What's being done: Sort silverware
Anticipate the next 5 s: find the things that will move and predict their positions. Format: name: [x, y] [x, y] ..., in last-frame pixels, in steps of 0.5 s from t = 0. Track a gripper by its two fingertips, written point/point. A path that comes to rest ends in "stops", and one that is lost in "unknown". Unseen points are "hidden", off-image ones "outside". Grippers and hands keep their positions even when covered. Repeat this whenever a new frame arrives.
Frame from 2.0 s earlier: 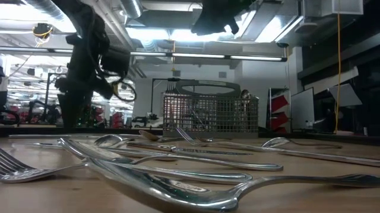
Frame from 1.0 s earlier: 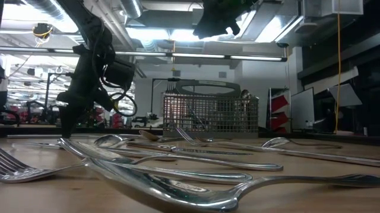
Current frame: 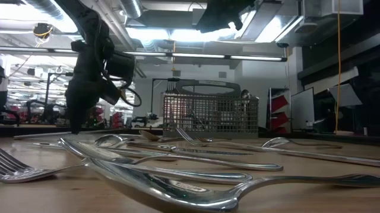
silver table knife: [72, 133] [120, 106] [166, 71] [191, 51] [191, 66] [193, 78] [195, 91] [199, 97] [204, 103] [206, 106] [206, 106]
robot's left gripper: [75, 132]/[75, 132] [109, 108]/[109, 107] [186, 63]/[187, 62] [187, 53]/[188, 52] [193, 74]/[195, 73] [195, 87]/[196, 87] [194, 90]/[196, 90] [191, 93]/[194, 93] [188, 69]/[191, 67] [152, 64]/[154, 61] [134, 66]/[135, 63]
robot's right gripper: [197, 30]/[201, 33] [206, 18]/[210, 22] [226, 15]/[231, 17] [229, 19]/[233, 21] [229, 19]/[233, 21] [228, 19]/[233, 21] [225, 17]/[229, 20] [225, 18]/[228, 21] [230, 26]/[233, 32] [222, 56]/[225, 63] [215, 116]/[219, 119]

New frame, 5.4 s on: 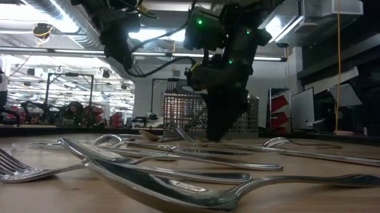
silver fork: [220, 143] [206, 129] [193, 114] [175, 83] [169, 62] [169, 75] [170, 92] [174, 102] [176, 105] stops
robot's left gripper: [130, 68]/[130, 65] [126, 70]/[126, 67] [115, 60]/[115, 57] [104, 38]/[105, 33] [101, 34]/[102, 29] [102, 34]/[103, 29] [101, 35]/[102, 30] [101, 35]/[102, 30] [113, 36]/[114, 32] [142, 74]/[140, 73] [142, 120]/[137, 120]
robot's right gripper: [213, 142]/[217, 142] [216, 149]/[217, 149] [191, 128]/[192, 128] [162, 71]/[162, 71] [167, 54]/[168, 54] [163, 72]/[164, 72] [164, 82]/[166, 82] [164, 85]/[168, 85] [176, 69]/[180, 70] [208, 40]/[212, 43] [253, 40]/[255, 42]

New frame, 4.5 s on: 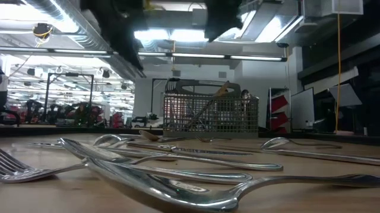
silver table knife: [140, 137] [140, 137] [140, 137] [140, 137] [140, 137] [141, 137] [142, 136] [147, 128] [173, 93] [199, 52] [202, 78]
robot's left gripper: [142, 74]/[140, 73] [142, 120]/[137, 120] [146, 129]/[141, 130] [142, 130]/[137, 131] [140, 138]/[135, 139] [138, 139]/[137, 139] [138, 138]/[138, 138] [146, 130]/[146, 130] [179, 90]/[179, 90] [203, 55]/[203, 55] [204, 79]/[205, 79]
robot's right gripper: [208, 40]/[212, 43] [253, 40]/[255, 42] [260, 42]/[262, 43] [262, 34]/[263, 35] [270, 13]/[272, 14] [295, 27]/[299, 27] [266, 61]/[269, 65] [261, 87]/[264, 91] stops

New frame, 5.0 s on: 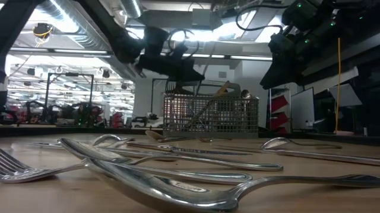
silver table knife: [202, 78] [199, 96] [197, 109] stops
silver spoon: [299, 144] [299, 144] [299, 144] [299, 144] [299, 144] [298, 144] [293, 142] [266, 124] [242, 85] [238, 63] [240, 70]
robot's left gripper: [204, 79]/[205, 79] [206, 88]/[207, 88] [205, 88]/[208, 88] [207, 59]/[210, 56] [189, 58]/[192, 55] [183, 67]/[185, 65] [175, 77]/[177, 74] [158, 89]/[160, 86] [157, 90]/[158, 86] [162, 86]/[164, 82] [166, 83]/[168, 79]
robot's right gripper: [261, 86]/[264, 89] [262, 86]/[264, 90] [262, 86]/[264, 89] [274, 98]/[275, 103] [291, 126]/[289, 129] [298, 152]/[296, 152] [283, 149]/[283, 149] [254, 125]/[254, 125] [230, 85]/[230, 85] [237, 52]/[237, 52] [226, 64]/[226, 64]

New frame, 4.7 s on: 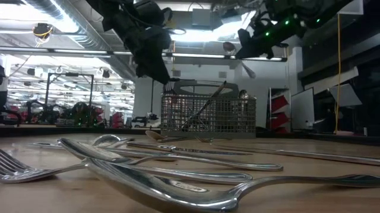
silver spoon: [238, 60] [240, 77] [243, 94] [245, 108] stops
silver spoon: [118, 141] [118, 141] [118, 141] [118, 141] [118, 141] [118, 141] [121, 141] [124, 141] [140, 126] [174, 86] [208, 47]
robot's left gripper: [166, 83]/[168, 80] [166, 84]/[168, 80] [165, 84]/[168, 80] [120, 97]/[124, 93] [124, 90]/[114, 87] [133, 110]/[121, 110] [125, 140]/[112, 140] [119, 145]/[118, 145] [117, 137]/[117, 137] [131, 116]/[131, 116] [209, 55]/[209, 55]
robot's right gripper: [234, 58]/[234, 58] [229, 77]/[229, 77] [240, 93]/[240, 93] [240, 96]/[242, 96] [239, 93]/[242, 93] [241, 63]/[243, 65] [248, 42]/[250, 44] [248, 41]/[250, 43] [248, 41]/[251, 43] [249, 39]/[251, 42] [250, 36]/[252, 37]

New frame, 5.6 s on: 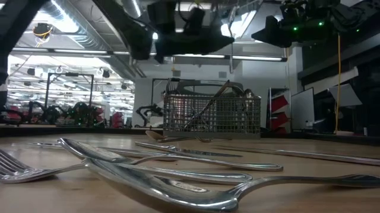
silver spoon: [231, 43] [246, 50] [249, 73] [248, 89] [246, 109] stops
robot's left gripper: [234, 40]/[234, 40] [247, 51]/[248, 51] [250, 72]/[250, 72] [251, 78]/[252, 78] [250, 78]/[253, 79] [246, 58]/[250, 56] [244, 25]/[247, 21] [248, 31]/[251, 28] [189, 64]/[190, 63] [164, 104]/[168, 104] [164, 119]/[170, 118]
robot's right gripper: [251, 37]/[254, 38] [251, 37]/[254, 39] [251, 46]/[253, 47] [251, 46]/[253, 47] [251, 46]/[253, 47] [251, 44]/[253, 46] [257, 29]/[259, 31] [253, 32]/[252, 37] [251, 24]/[250, 30] [255, 13]/[254, 19] [255, 14]/[254, 21]

